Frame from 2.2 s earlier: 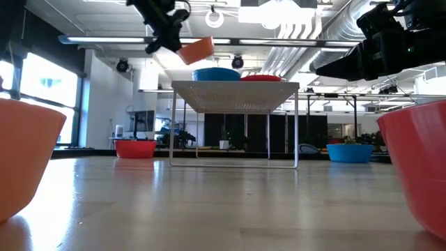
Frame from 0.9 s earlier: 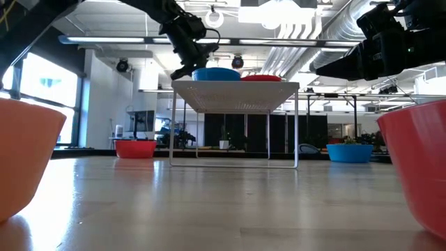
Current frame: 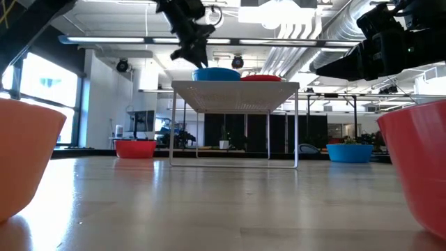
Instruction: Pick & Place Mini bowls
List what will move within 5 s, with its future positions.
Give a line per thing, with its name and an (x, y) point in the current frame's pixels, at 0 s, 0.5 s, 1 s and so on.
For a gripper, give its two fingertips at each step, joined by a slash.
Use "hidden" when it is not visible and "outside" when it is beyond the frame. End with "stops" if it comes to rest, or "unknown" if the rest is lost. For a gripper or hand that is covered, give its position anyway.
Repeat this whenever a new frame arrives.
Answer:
blue mini bowl: (350, 153) (350, 153) (350, 153) (350, 153) (350, 153) (350, 153) (349, 152) (347, 151) (364, 132) (367, 125) (317, 119)
robot's left gripper: (204, 70)/(208, 68) (211, 54)/(211, 54) (189, 49)/(189, 49) (158, 58)/(158, 57) (143, 59)/(143, 59) (144, 58)/(144, 58) (144, 63)/(144, 63) stops
robot's right gripper: (316, 71)/(316, 71) (317, 77)/(317, 77) (318, 83)/(318, 83) (318, 84)/(318, 84) (345, 97)/(345, 97) (368, 128)/(381, 128) (362, 147)/(375, 147) (369, 152)/(369, 152) (381, 124)/(381, 124) (373, 127)/(373, 127) (320, 127)/(320, 127)

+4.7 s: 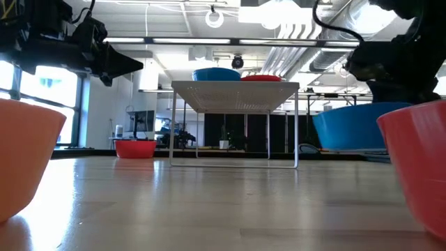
blue mini bowl: (364, 126) (279, 124) (216, 139) (202, 151) (192, 155) (192, 155) (192, 155) (192, 155) (192, 155) (198, 115) (204, 64)
robot's left gripper: (143, 64)/(143, 64) (143, 64)/(143, 64) (143, 67)/(143, 67) (143, 69)/(143, 69) (145, 56)/(145, 56) (145, 39)/(145, 39) (163, 41)/(163, 41) (158, 74)/(152, 72) (157, 128)/(141, 131) (158, 149)/(146, 155) (182, 90)/(182, 90)
robot's right gripper: (368, 137)/(368, 138) (279, 124)/(280, 125) (234, 135)/(235, 135) (221, 141)/(223, 141) (244, 88)/(244, 89) (297, 57)/(297, 57) (318, 59)/(318, 59) (319, 61)/(319, 61) stops

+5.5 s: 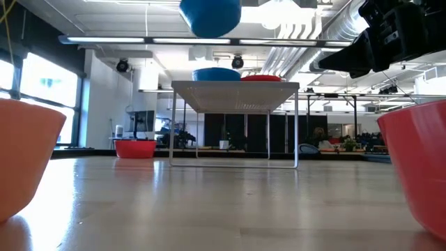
blue mini bowl: (210, 14) (211, 54) (213, 65) (215, 65) (211, 65) (210, 70) (209, 75) stops
robot's left gripper: outside (215, 44)/(215, 44) (218, 57)/(218, 57) (216, 58)/(217, 56) (211, 60)/(211, 60) (210, 65)/(210, 64) (206, 52)/(206, 51) (191, 47)/(191, 47) (170, 60)/(170, 60) (165, 67)/(165, 67) (165, 69)/(165, 69)
robot's right gripper: (319, 64)/(319, 64) (319, 63)/(319, 63) (319, 64)/(319, 64) (319, 64)/(319, 64) (319, 65)/(319, 65) (319, 66)/(319, 66) (320, 66)/(320, 66) (321, 74)/(321, 74) (323, 54)/(323, 57) (379, 69)/(371, 87) outside/(431, 137)

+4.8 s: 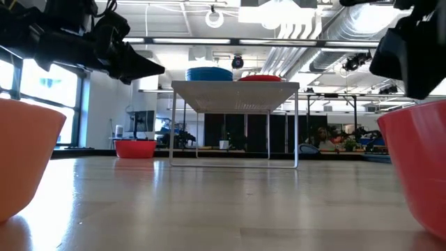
red mini bowl: (427, 165) (424, 165) (407, 162) (386, 158) (366, 154) (361, 154) (361, 155) (361, 155) (361, 155) (359, 152) (358, 123)
robot's left gripper: (165, 69)/(164, 69) (164, 70)/(164, 70) (163, 76)/(163, 76) (163, 76)/(163, 76) (163, 76)/(163, 76) (165, 72)/(165, 72) (164, 81)/(164, 81) (162, 87)/(162, 86) stops
robot's right gripper: outside/(419, 96) outside (440, 122)/(440, 123) (376, 132)/(376, 132) (377, 146)/(377, 146) (363, 128)/(372, 128) (358, 107)/(364, 108) (359, 115)/(358, 114) (350, 144)/(350, 139) (348, 159)/(349, 155) (371, 126)/(371, 126)

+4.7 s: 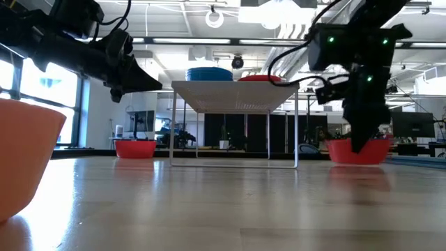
red mini bowl: (358, 151) (358, 104) (302, 68) (264, 55) (258, 68) (258, 70) (259, 73) (259, 79) stops
robot's right gripper: (354, 153)/(354, 153) (357, 89)/(357, 89) (302, 29)/(302, 29) (261, 45)/(261, 45) (261, 60)/(261, 60) (261, 60)/(261, 60) (261, 61)/(261, 61) (259, 61)/(259, 61) (244, 51)/(244, 51) (261, 37)/(261, 37) (306, 39)/(306, 39)

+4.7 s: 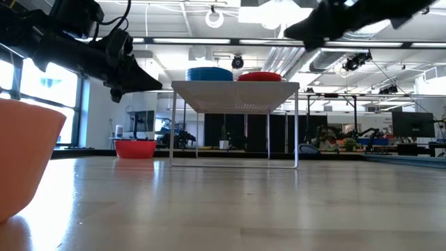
red mini bowl: (135, 149) (135, 149) (135, 149) (135, 149) (135, 149) (135, 149) (126, 146) (118, 122) (128, 102) (208, 114) (239, 140)
robot's left gripper: (162, 86)/(162, 86) (162, 86)/(162, 86) (163, 85)/(163, 85) (137, 106)/(137, 106) (137, 127)/(141, 127) (139, 142)/(143, 145) (134, 144)/(134, 144) (122, 116)/(122, 115) (110, 84)/(110, 84) (197, 103)/(197, 103) (229, 140)/(229, 141)
robot's right gripper: (283, 33)/(283, 33) (315, 40)/(315, 40) (318, 37)/(318, 37) (318, 39)/(318, 39) (318, 39)/(318, 39) (318, 42)/(318, 42) (318, 42)/(318, 42) (319, 50)/(319, 50) stops

